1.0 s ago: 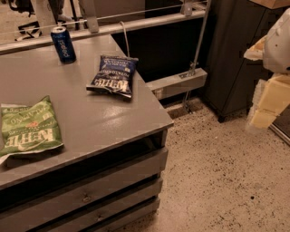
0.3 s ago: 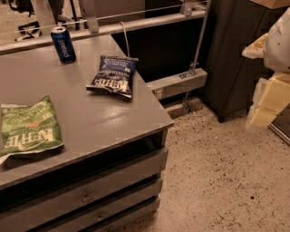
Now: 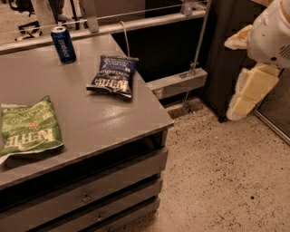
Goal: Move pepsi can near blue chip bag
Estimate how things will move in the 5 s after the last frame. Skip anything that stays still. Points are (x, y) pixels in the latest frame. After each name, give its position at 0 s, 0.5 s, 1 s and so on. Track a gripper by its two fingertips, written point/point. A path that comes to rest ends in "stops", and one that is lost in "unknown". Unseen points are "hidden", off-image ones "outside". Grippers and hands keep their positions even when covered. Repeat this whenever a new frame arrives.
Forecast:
robot gripper: (232, 117)/(226, 44) (189, 83)/(189, 18) (145, 47)/(153, 0) (134, 53)/(147, 4) (122, 59)/(141, 7) (105, 58)/(126, 16) (90, 56)/(110, 20) (76, 54)/(94, 21) (60, 54)/(76, 24) (54, 55)/(69, 25) (54, 55)/(66, 28)

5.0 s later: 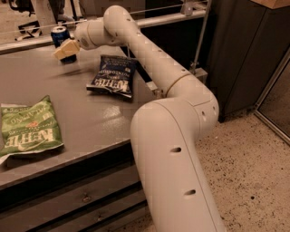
blue Pepsi can: (63, 45) (63, 45) (62, 43) (63, 40) (72, 43) (80, 51) (82, 60) (84, 69) (85, 72) (86, 72) (87, 71)
robot gripper: (54, 55)/(66, 28) (53, 48)/(62, 32) (51, 44)/(59, 33) (53, 41)/(61, 29) (63, 46)/(70, 31) (71, 55)/(79, 38) (73, 64)/(80, 46) (75, 73)/(82, 54) (77, 77)/(84, 58) (80, 83)/(89, 56) (82, 88)/(94, 53)

